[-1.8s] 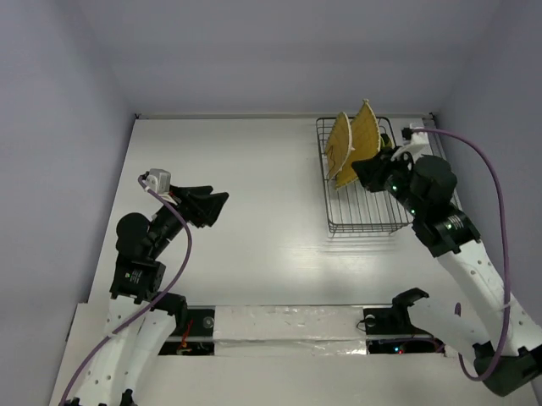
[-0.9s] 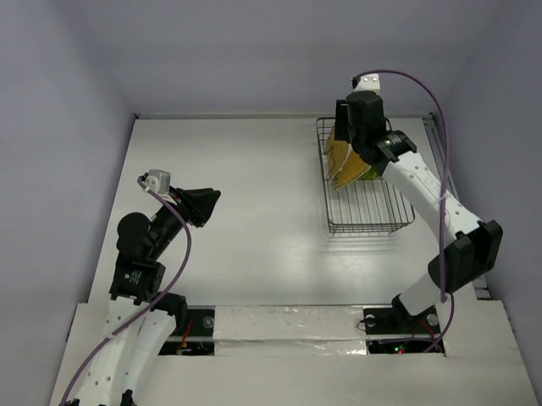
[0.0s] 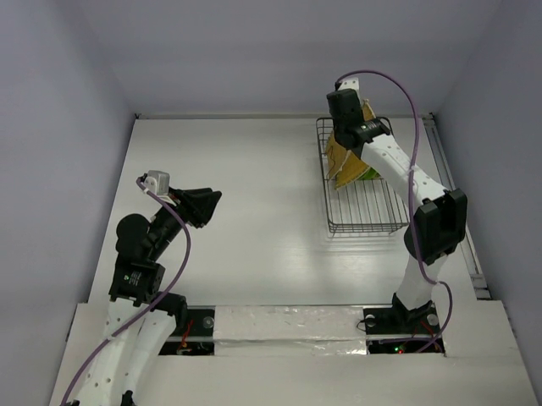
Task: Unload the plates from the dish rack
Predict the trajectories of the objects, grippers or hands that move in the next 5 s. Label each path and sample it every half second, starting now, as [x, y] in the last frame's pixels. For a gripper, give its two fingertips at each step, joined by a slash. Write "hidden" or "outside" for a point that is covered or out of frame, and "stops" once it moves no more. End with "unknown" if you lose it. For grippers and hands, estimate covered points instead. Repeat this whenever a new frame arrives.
rounded woven bamboo plate: [338, 145] [345, 132] [324, 114] [275, 141] [227, 167] [204, 179] stops
square woven bamboo plate: [355, 146] [355, 146] [355, 146] [355, 146] [355, 146] [355, 146] [355, 146] [355, 146] [357, 142] [366, 122] [316, 108]
right gripper: [337, 140]/[346, 141] [340, 134]/[346, 134] [345, 126]/[348, 124] [293, 141]/[302, 143] [241, 155]/[256, 163] [248, 159]/[265, 168] [329, 152]/[342, 158] [365, 154]/[376, 158] [367, 159]/[374, 161] [380, 150]/[385, 150] [341, 132]/[345, 133]

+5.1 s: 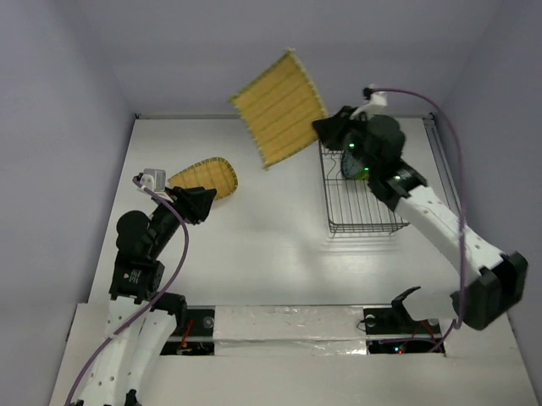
square woven bamboo plate: [279, 108] [223, 146] [200, 168] [204, 174] [206, 176] stops
blue patterned plate: [355, 156] [355, 156] [355, 156] [355, 156] [355, 156] [355, 156] [355, 156] [355, 156] [355, 156] [326, 179] [290, 206]
right gripper: [312, 124]/[315, 128] [255, 155]/[258, 159] [228, 173]/[232, 176] [225, 175]/[237, 183] [233, 173]/[248, 185] [257, 171]/[262, 181] [319, 158]/[325, 164] [354, 153]/[362, 158] [354, 158]/[361, 161] [331, 176]/[336, 179] [302, 198]/[306, 203]

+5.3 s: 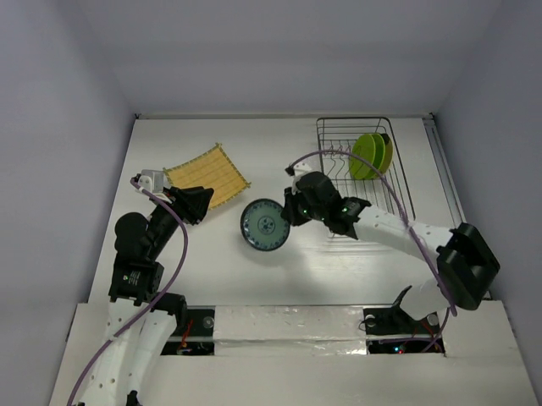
blue patterned plate: [265, 225] [258, 244] [258, 244] [258, 244] [258, 244] [258, 244] [258, 244] [258, 244] [258, 244] [258, 244] hidden
green plate: [362, 156] [362, 156] [362, 156] [364, 152] [369, 142] [373, 132] [319, 178] [264, 233] [257, 240] stops
right gripper: [283, 213]/[285, 218] [273, 229]/[282, 233] [309, 200]/[320, 205] [354, 164]/[362, 168] [367, 154]/[373, 157] [379, 144]/[383, 146] [333, 180]/[336, 183] [280, 222]/[284, 225] [269, 227]/[279, 231] [292, 209]/[306, 213] [338, 175]/[347, 178]

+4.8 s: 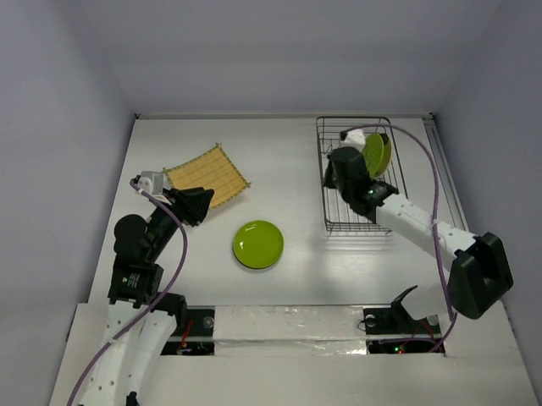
green plate: [370, 156] [370, 156] [371, 156] [379, 143] [309, 168] [274, 208] [265, 228] [258, 244] stops
right gripper: [324, 184]/[334, 188] [360, 160]/[368, 163] [368, 156]/[373, 158] [373, 149]/[378, 151] [323, 167]/[327, 171] [299, 193]/[303, 199] [300, 196]/[305, 206] [314, 186]/[317, 200] [367, 153]/[377, 159] [377, 155]/[384, 158] [377, 154]/[382, 156]

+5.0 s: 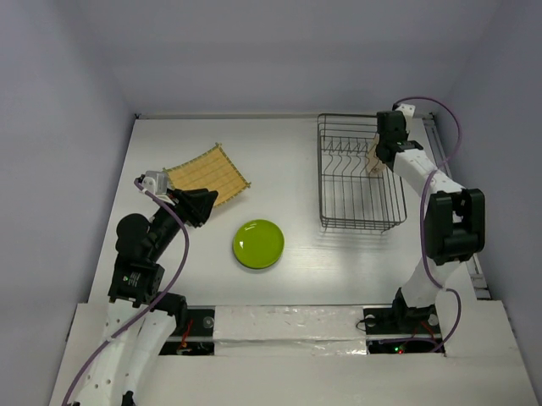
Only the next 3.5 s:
cream plate with dark patch: [379, 153] [385, 125] [277, 190] [268, 216] [258, 241] stops
left gripper: [207, 189]/[218, 192] [207, 189]/[218, 192] [207, 189]/[217, 192] [206, 189]/[216, 192] [205, 189]/[216, 191] [205, 189]/[219, 193] [199, 185]/[220, 191] [190, 179]/[213, 185]
right gripper: [377, 154]/[382, 156] [391, 139]/[395, 142] [299, 185]/[303, 189] [285, 207]/[294, 213] [272, 230]/[285, 236] [302, 201]/[316, 206] [368, 179]/[375, 178] [399, 184]/[405, 185]

